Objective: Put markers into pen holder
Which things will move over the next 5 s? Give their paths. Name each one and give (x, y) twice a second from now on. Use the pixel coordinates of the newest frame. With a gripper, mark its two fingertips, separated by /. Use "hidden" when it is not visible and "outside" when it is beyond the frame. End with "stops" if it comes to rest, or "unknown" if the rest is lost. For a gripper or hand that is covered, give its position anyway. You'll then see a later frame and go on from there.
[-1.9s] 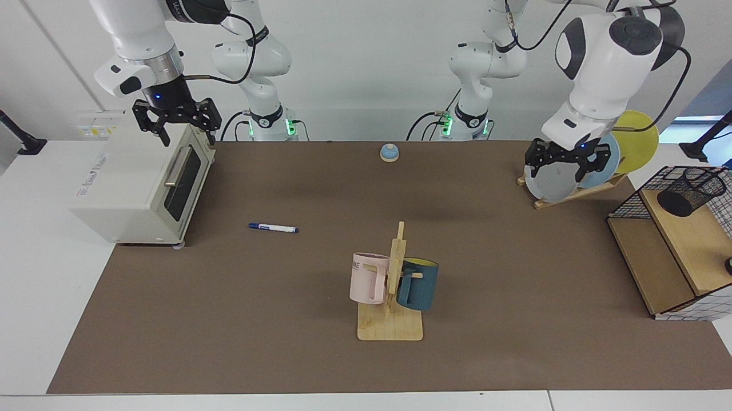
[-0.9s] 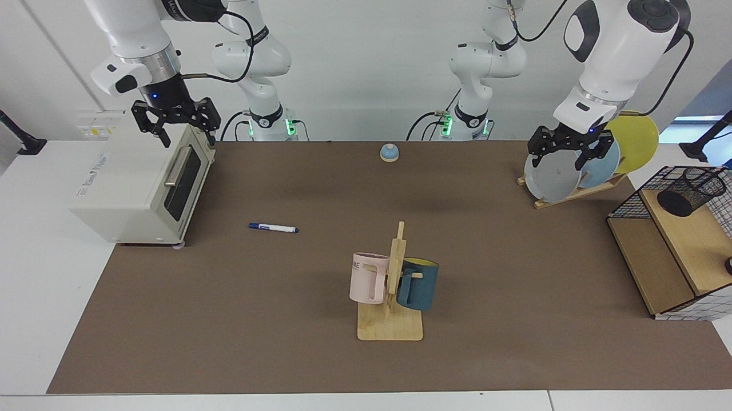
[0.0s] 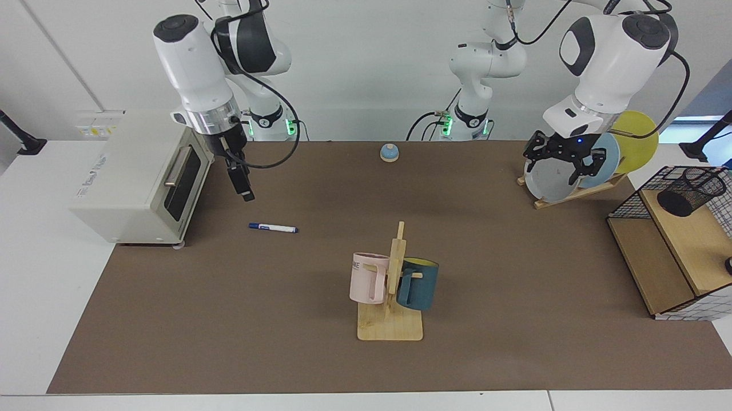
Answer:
white marker with blue cap: (273, 227) (273, 227) (273, 227) (273, 227) (273, 227) (273, 227) (281, 218) (295, 203) (325, 178) (371, 161) (390, 156)
robot's left gripper: (530, 171)/(569, 183) (536, 165)/(568, 188) (544, 164)/(564, 192) (540, 164)/(553, 193) (538, 164)/(550, 192) (538, 162)/(550, 191) (529, 162)/(540, 191) (490, 159)/(501, 187) (456, 150)/(467, 176) (441, 130)/(452, 155) (414, 136)/(421, 163)
robot's right gripper: (247, 177)/(251, 201) (255, 194)/(251, 223) (258, 208)/(253, 235) (264, 212)/(260, 239) (262, 216)/(258, 239) (263, 224)/(262, 234) (267, 223)/(267, 228) (283, 207)/(283, 212) (311, 183)/(313, 188) (360, 165)/(360, 170) (377, 159)/(378, 165)

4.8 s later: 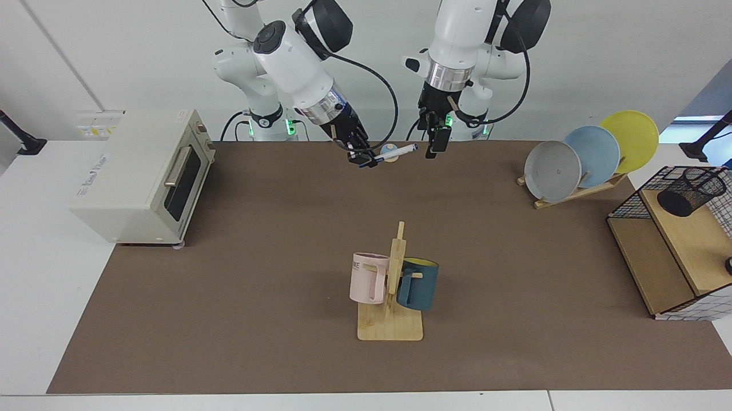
white marker with blue cap: (389, 156) (391, 156) (392, 156) (421, 160) (503, 168) (599, 164) (673, 149) (709, 149) (716, 160) (718, 167) (714, 177)
robot's left gripper: (420, 132)/(428, 158) (409, 140)/(414, 164) (409, 154)/(410, 159) (422, 154)/(423, 159) (524, 161)/(527, 166) (605, 148)/(610, 153) (696, 129)/(703, 134) outside outside outside outside
robot's right gripper: (374, 160)/(375, 165) (377, 160)/(377, 166) (377, 161)/(377, 166) (354, 168)/(355, 184) (296, 184)/(315, 200) (241, 192)/(276, 196) (194, 160)/(234, 160) (189, 159)/(229, 159) stops

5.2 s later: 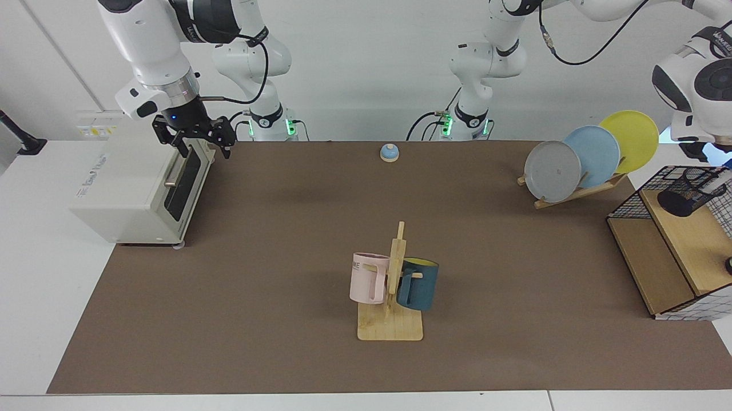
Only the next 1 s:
robot's left gripper: outside (708, 148)/outside (622, 175)/(666, 190)

